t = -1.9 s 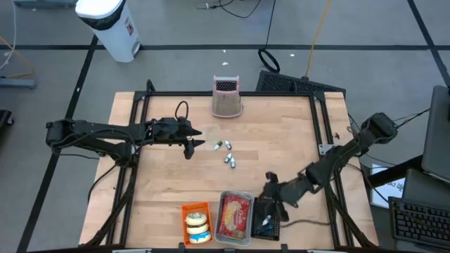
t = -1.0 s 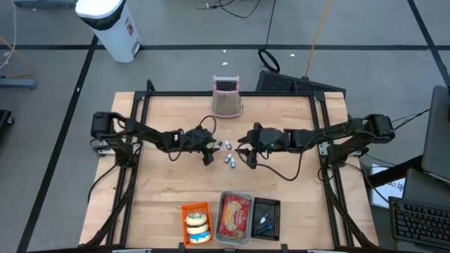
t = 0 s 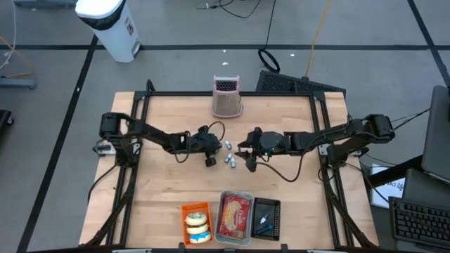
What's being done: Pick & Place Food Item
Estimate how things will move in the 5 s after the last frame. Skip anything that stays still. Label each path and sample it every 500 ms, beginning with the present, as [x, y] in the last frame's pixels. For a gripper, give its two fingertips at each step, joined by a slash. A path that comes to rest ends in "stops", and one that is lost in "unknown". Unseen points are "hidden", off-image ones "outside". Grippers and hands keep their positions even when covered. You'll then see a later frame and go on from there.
small white-capped bottle: hidden [223, 145] hidden hidden hidden [250, 197] [264, 214] [265, 215] [269, 213] stops
robot's left gripper: [220, 144]/[221, 147] [225, 141]/[225, 144] [229, 144]/[230, 147] [229, 144]/[229, 148] [222, 143]/[226, 154] [227, 150]/[229, 164] [232, 158]/[234, 171] [230, 156]/[234, 168] [223, 152]/[229, 162] [223, 150]/[228, 160] [226, 152]/[227, 156]
robot's right gripper: [235, 153]/[237, 146] [230, 149]/[232, 143] [221, 150]/[223, 142] [222, 147]/[223, 145] [223, 146]/[224, 144] [249, 200]/[248, 197] [264, 216]/[263, 213] [265, 218]/[262, 208] [262, 213]/[259, 203] [259, 207]/[257, 197] [256, 202]/[255, 192]

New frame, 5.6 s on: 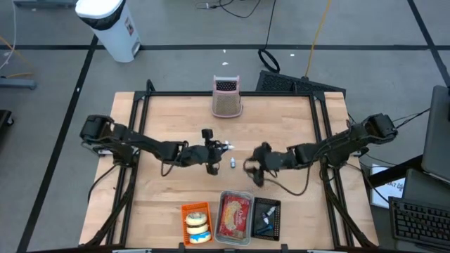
small white-capped bottle: [229, 147] [228, 147] [228, 148] [227, 147] [226, 147] [232, 159] [250, 194] [267, 223] [273, 231] stops
robot's left gripper: [227, 145]/[227, 148] [226, 145]/[226, 148] [226, 144]/[226, 147] [226, 145]/[226, 148] [225, 145]/[226, 148] [221, 143]/[225, 155] [224, 144]/[227, 157] [225, 139]/[229, 150] [226, 141]/[230, 152] [226, 139]/[226, 150] [230, 144]/[228, 154]
robot's right gripper: [243, 169]/[246, 162] [228, 150]/[230, 143] [224, 151]/[226, 145] [225, 150]/[226, 146] [225, 148]/[226, 146] [225, 152]/[226, 150] [251, 196]/[250, 193] [266, 221]/[265, 216] [264, 220]/[263, 210] [255, 202]/[254, 194] [252, 197]/[252, 189]

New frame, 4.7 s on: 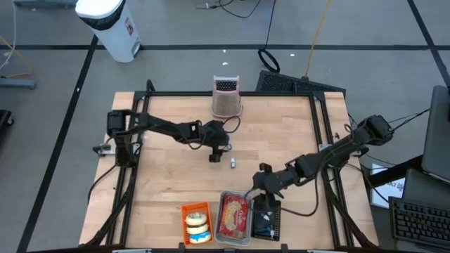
small white-capped bottle: [228, 145] [229, 145] [229, 146] [230, 150] [230, 151] hidden hidden hidden [229, 150] [243, 178] [264, 216]
robot's left gripper: [228, 139]/[228, 150] [229, 144]/[228, 154] [226, 149]/[226, 153] [229, 146]/[229, 149] [230, 149]/[230, 152] [231, 148]/[231, 151] [233, 148]/[233, 151] [234, 150]/[233, 153] [232, 146]/[233, 152] [228, 148]/[229, 163] [239, 161]/[239, 174]
robot's right gripper: [253, 199]/[252, 190] [252, 197]/[252, 189] [250, 193]/[250, 185] [247, 170]/[250, 164] [233, 158]/[235, 150] [230, 154]/[232, 146] [231, 153]/[232, 146] [231, 152]/[232, 146] [231, 150]/[232, 148] [243, 180]/[243, 178] [265, 215]/[264, 213]

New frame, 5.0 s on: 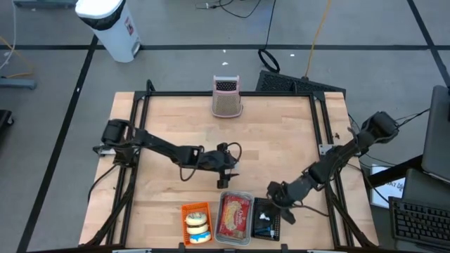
small white-capped bottle: [264, 216] [264, 223] [264, 226] stops
small white-capped bottle: hidden hidden hidden [233, 162] [233, 163] [233, 164] [234, 157] [234, 147] [234, 148] [234, 148] [235, 151]
robot's left gripper: [239, 161]/[239, 174] [238, 159]/[239, 171] [235, 161]/[231, 172] [236, 157]/[231, 168] [235, 159]/[230, 170] [231, 164]/[229, 168] [234, 154]/[233, 157] [233, 142]/[233, 144] stops
robot's right gripper: [265, 215]/[264, 213] [268, 221]/[266, 215] [265, 217]/[262, 209] [260, 210]/[259, 204] [258, 207]/[257, 201] [258, 207]/[257, 201] [253, 198]/[252, 192] [241, 164]/[243, 158] [235, 150]/[238, 142] [235, 149]/[236, 144] [235, 148]/[236, 146]

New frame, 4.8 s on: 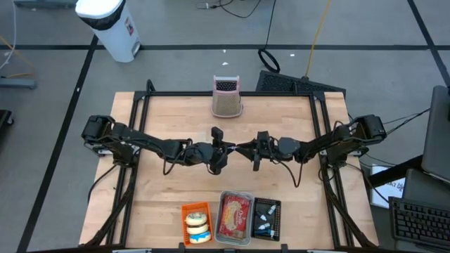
small white-capped bottle: [234, 148] [236, 156] [252, 201] [264, 216] [263, 213] stops
robot's left gripper: [235, 145]/[235, 148] [217, 147]/[219, 157] [205, 142]/[207, 155] [207, 140]/[211, 152] [207, 140]/[210, 152] [192, 148]/[193, 160] [179, 143]/[180, 153] [179, 148]/[180, 158] stops
robot's right gripper: [235, 148]/[236, 146] [238, 157]/[237, 155] [257, 207]/[256, 205] [269, 225]/[269, 222] [267, 226]/[266, 218] [273, 222]/[269, 209] [280, 164]/[282, 151] [275, 154]/[276, 144] [276, 156]/[275, 145] [284, 160]/[282, 148] [286, 164]/[283, 152]

